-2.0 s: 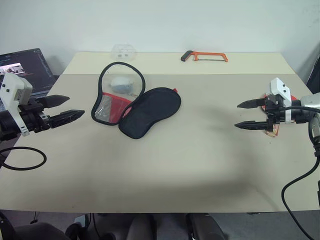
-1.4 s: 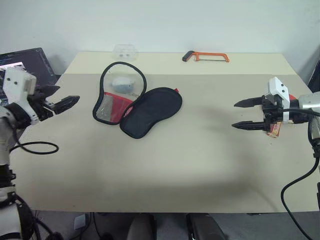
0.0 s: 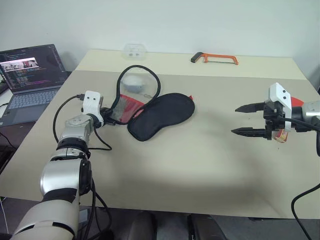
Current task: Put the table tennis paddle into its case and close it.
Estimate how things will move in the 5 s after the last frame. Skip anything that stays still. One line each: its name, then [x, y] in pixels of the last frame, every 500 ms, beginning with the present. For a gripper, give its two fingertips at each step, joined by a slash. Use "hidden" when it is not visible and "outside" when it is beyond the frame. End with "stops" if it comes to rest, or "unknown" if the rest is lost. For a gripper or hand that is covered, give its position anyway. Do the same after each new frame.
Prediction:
red and black paddle case: [150, 104] [154, 104] [165, 100] [160, 98] [153, 98] [155, 98] [152, 98] [151, 100] [151, 101] [152, 100] [155, 100]
red table tennis paddle: [289, 115] [289, 116] [291, 118] [290, 117] [291, 118] [290, 118] [290, 118] [292, 118] [291, 117] [293, 118] [294, 119]
blue plush whale keychain: [133, 84] [134, 84] [139, 86] [138, 86] [139, 86] [138, 86] [138, 86] [138, 85] [137, 85] [140, 85] [141, 85]
left gripper: [114, 110]/[114, 116] [114, 107]/[116, 113] [135, 100]/[146, 115] [126, 99]/[141, 112] [121, 107]/[139, 116] [123, 113]/[140, 119] [121, 111]/[133, 116] [126, 117]/[139, 126] [134, 116]/[149, 126] [132, 113]/[147, 121] [142, 116]/[151, 122]
right gripper: [234, 110]/[230, 130] [235, 110]/[231, 130] [234, 109]/[230, 130] [235, 114]/[231, 133] [235, 114]/[231, 133] [236, 114]/[231, 134] [236, 114]/[232, 134] [238, 117]/[234, 136] stops

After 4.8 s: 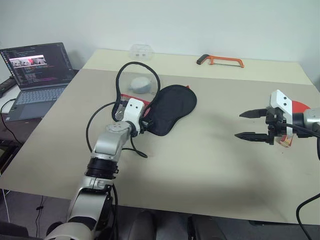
red and black paddle case: [154, 100] [157, 101] [177, 100] [194, 99] [197, 96] [207, 99] [212, 101] [209, 103] [206, 103] [204, 103] [201, 103]
blue plush whale keychain: [141, 85] [141, 85] [151, 87] [160, 88] [163, 88] [171, 88] [176, 89] [175, 89] [173, 89] [171, 89] [168, 89]
left gripper: [140, 113]/[153, 121] [145, 120]/[149, 124] [168, 119]/[172, 122] [187, 118]/[191, 121] [191, 114]/[194, 117] [200, 117]/[203, 120] [204, 119]/[208, 123] [222, 103]/[231, 112] [189, 99]/[202, 110] [154, 111]/[163, 125] [157, 119]/[164, 134]
right gripper: [239, 116]/[234, 135] [239, 117]/[234, 136] [239, 116]/[234, 136] [239, 116]/[235, 136] [242, 115]/[237, 135] [242, 115]/[237, 135] [241, 114]/[237, 135] [239, 112]/[235, 133] [250, 100]/[239, 116] [278, 99]/[266, 105] [288, 119]/[274, 121]

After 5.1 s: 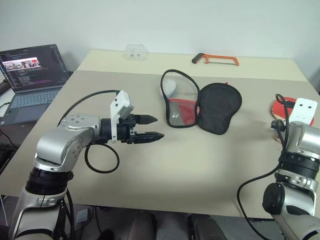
red and black paddle case: [201, 103] [198, 102] [196, 101] [196, 101] [197, 101] [197, 101] [197, 101] [199, 101] [199, 101] [203, 101] [218, 104]
red table tennis paddle: [290, 116] [287, 114] [270, 106] [222, 84] [213, 91] [214, 96] [214, 100] [216, 101] [216, 101] [219, 102] [221, 102]
left gripper: [158, 120]/[165, 135] [157, 120]/[164, 136] [153, 119]/[161, 134] [150, 120]/[158, 135] [149, 123]/[158, 137] [148, 123]/[157, 137] [148, 123]/[157, 137] [134, 105]/[146, 118] [138, 106]/[150, 115] [169, 110]/[178, 119] [207, 105]/[216, 112]
right gripper: [289, 124]/[274, 125] [280, 125]/[271, 124] [266, 120]/[260, 119] [225, 103]/[219, 103] [215, 109]/[209, 108] [214, 112]/[208, 112] [214, 116]/[207, 115] [221, 97]/[205, 97] [233, 74]/[214, 77] [230, 77]/[210, 80] [250, 64]/[229, 66]

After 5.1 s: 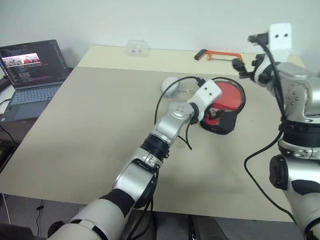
red and black paddle case: [222, 105] [220, 105] [221, 106] [217, 106] [210, 106] [209, 105] [206, 115] [202, 126] [195, 149] [193, 162] [194, 164]
red table tennis paddle: [221, 102] [219, 103] [220, 104] [216, 104] [208, 103] [207, 103] [204, 111] [200, 122] [194, 143] [191, 154] [192, 156]
blue plush whale keychain: [170, 86] [169, 86] [170, 88] [167, 89] [159, 90] [159, 89] [160, 90] [161, 92] [168, 103] [168, 112] [169, 113]
left gripper: [215, 104]/[225, 110] [199, 76]/[210, 92] [154, 107]/[163, 126] [153, 118]/[162, 137] [153, 118]/[162, 137] [153, 119]/[162, 139] [153, 121]/[162, 141] [153, 122]/[162, 142] stops
right gripper: [255, 60]/[234, 61] [241, 101]/[236, 98] [233, 133]/[228, 124] [229, 131]/[224, 121] [216, 128]/[213, 119] [209, 127]/[205, 118] [205, 138]/[202, 133] [201, 154]/[200, 150] [201, 185]/[199, 181] [202, 198]/[201, 193] [205, 202]/[203, 196]

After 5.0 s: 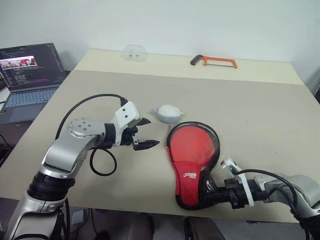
blue plush whale keychain: [169, 113] [171, 113] [173, 113] [173, 112] [172, 111] [173, 110] [175, 109] [178, 107] [181, 105] [195, 108] [212, 113]
left gripper: [151, 122]/[160, 142] [150, 119]/[159, 138] [153, 98]/[163, 116] [167, 92]/[176, 109] [171, 100]/[178, 114] [173, 103]/[177, 114] [175, 104]/[178, 113] [178, 102]/[181, 111] [181, 101]/[183, 109] [196, 104]/[196, 112] [212, 109]/[211, 117]
right gripper: [205, 202]/[203, 196] [234, 192]/[238, 216] [194, 119]/[186, 140] [187, 130]/[174, 143] [191, 130]/[177, 141] [199, 130]/[184, 138] [200, 130]/[186, 139] [195, 133]/[181, 144] [190, 135]/[176, 149] [188, 137]/[173, 151] [186, 139]/[171, 153]

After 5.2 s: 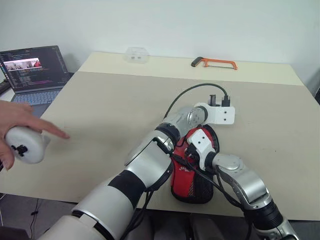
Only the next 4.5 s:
red and black paddle case: [193, 160] [193, 160] [194, 161] [195, 162] [194, 161] [195, 162] [196, 162] [199, 163] [201, 165] [202, 165]
red table tennis paddle: [193, 152] [193, 152] [194, 153] [194, 154] [194, 153] [195, 154] [196, 154] [199, 155] [201, 157] [202, 157]
blue plush whale keychain: [218, 115] [218, 124] [221, 124] [221, 123] [220, 123] [221, 123] [221, 124] [241, 127] [259, 147] [249, 189]
left gripper: [219, 112]/[217, 119] [216, 112]/[217, 130] [193, 104]/[195, 129] [181, 108]/[185, 131] [196, 124]/[206, 144] [195, 131]/[205, 149] [196, 131]/[207, 148] [199, 131]/[210, 149] [201, 133]/[212, 151] [203, 134]/[213, 152]
right gripper: [185, 140]/[170, 154] [184, 139]/[169, 154] [187, 142]/[175, 159] [203, 123]/[193, 142] [226, 99]/[212, 111] [229, 113]/[216, 117] [223, 119]/[216, 120] [242, 126]/[238, 124] [260, 143]/[255, 146] [252, 183]/[249, 195]

